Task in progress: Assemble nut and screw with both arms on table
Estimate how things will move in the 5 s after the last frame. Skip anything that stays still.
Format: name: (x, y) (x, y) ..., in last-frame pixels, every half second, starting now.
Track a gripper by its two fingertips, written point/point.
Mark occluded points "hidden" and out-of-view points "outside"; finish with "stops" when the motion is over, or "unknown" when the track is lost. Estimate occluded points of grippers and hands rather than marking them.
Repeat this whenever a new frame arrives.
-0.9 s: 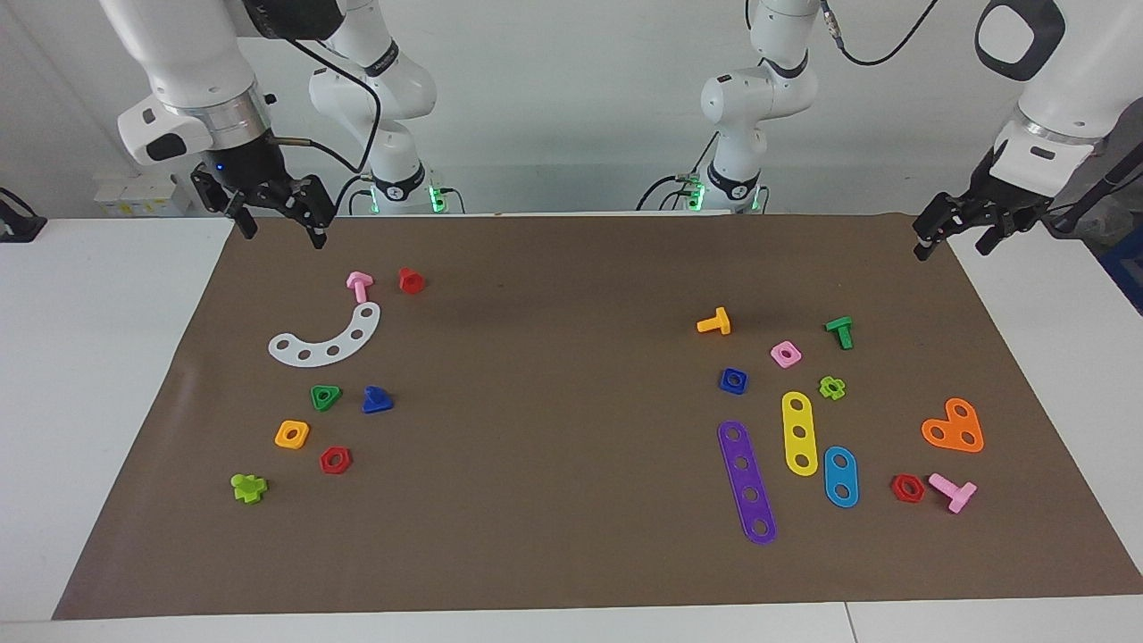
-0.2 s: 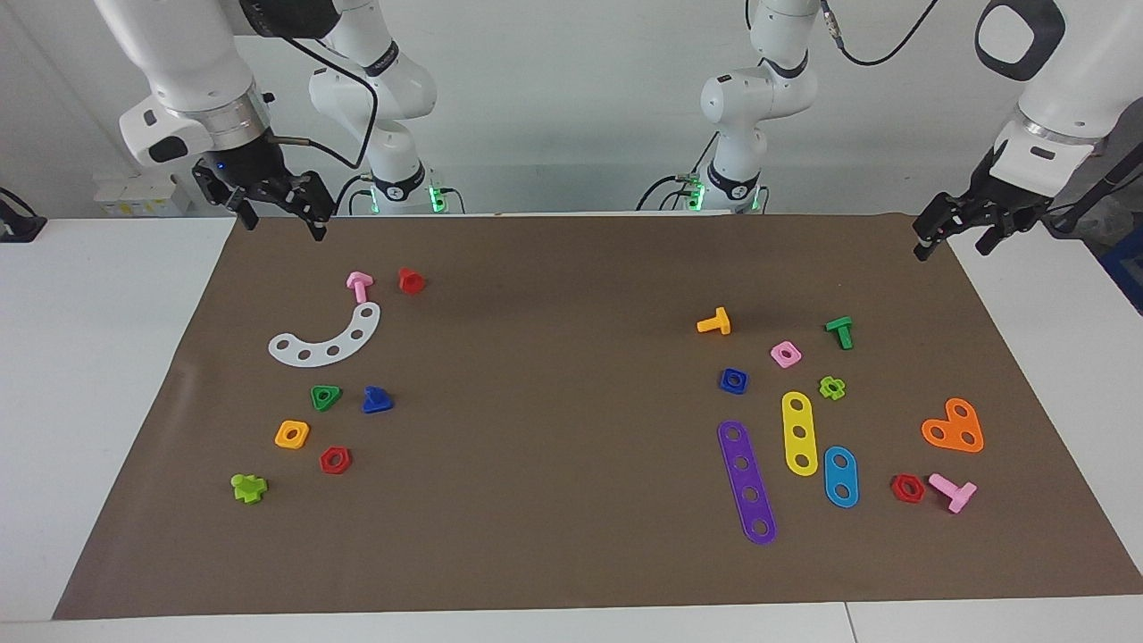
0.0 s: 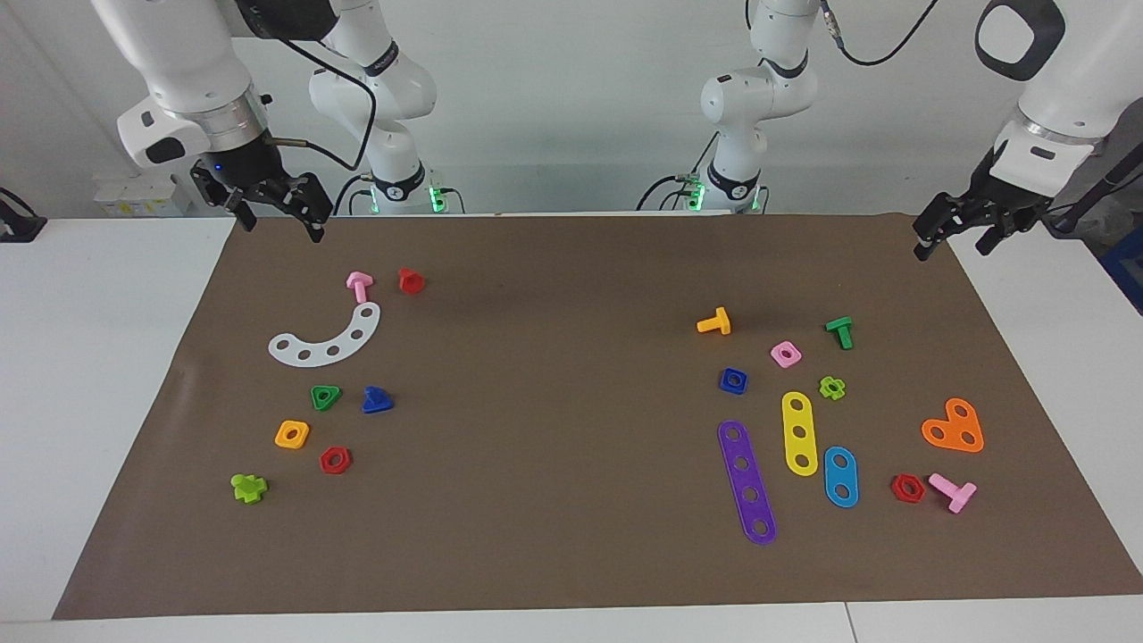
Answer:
blue triangular screw: (377, 400) (377, 400) (377, 400) (377, 400) (377, 400) (379, 400) (401, 401) (484, 395) (558, 390) (570, 386) (570, 386)
blue square nut: (732, 380) (732, 380) (732, 380) (732, 380) (732, 380) (732, 380) (732, 380) (732, 380) (734, 380) (722, 379) (651, 370)
robot's left gripper: (925, 254)/(983, 248) (925, 254)/(983, 248) (904, 256)/(964, 252) (867, 257)/(930, 259) (811, 290)/(866, 293) (760, 350)/(807, 350) (724, 375)/(764, 378) (723, 378)/(761, 389) (723, 379)/(749, 389) (727, 379)/(749, 386) (665, 379)/(688, 378)
robot's right gripper: (253, 227)/(316, 237) (278, 275)/(337, 282) (304, 330)/(359, 334) (331, 388)/(381, 390) (353, 397)/(391, 397) (363, 398)/(383, 399) (387, 399)/(397, 399) (478, 391)/(488, 393) (555, 388)/(565, 390) (559, 383)/(577, 388) (490, 377)/(540, 390)

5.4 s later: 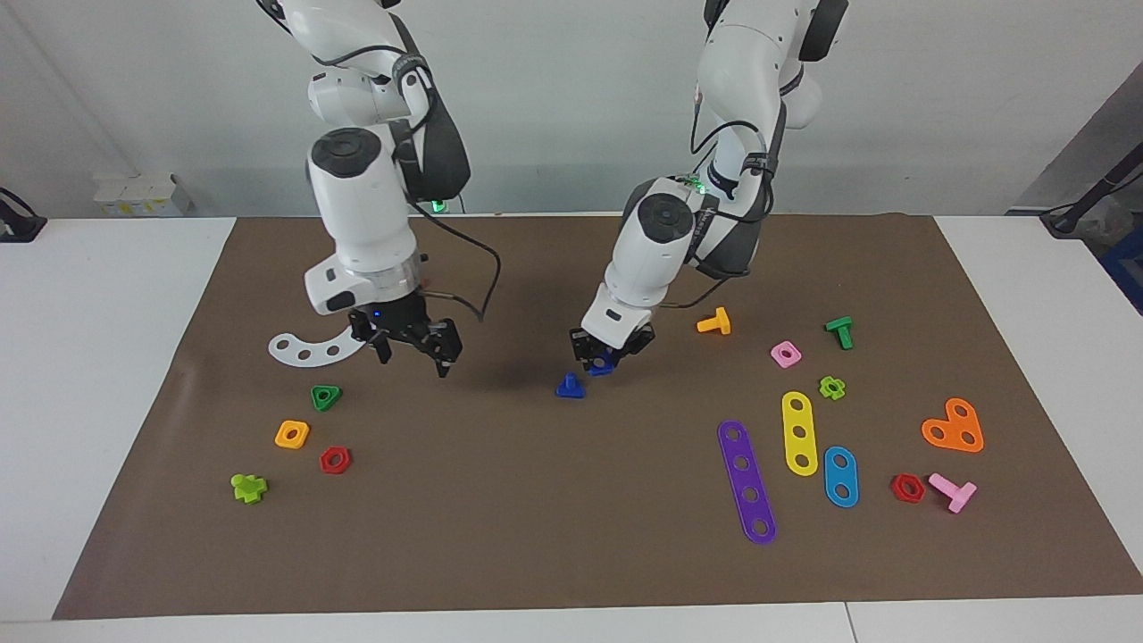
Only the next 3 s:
blue square nut: (600, 364) (568, 364) (569, 370) stops
robot's left gripper: (586, 366)/(609, 364) (554, 366)/(577, 363) (557, 374)/(580, 370) (557, 378)/(579, 374) (551, 382)/(590, 377) (607, 383)/(657, 373) (766, 332)/(821, 333)
robot's right gripper: (385, 360)/(439, 372) (285, 319)/(343, 329) (267, 287)/(330, 294) (277, 268)/(340, 273) stops

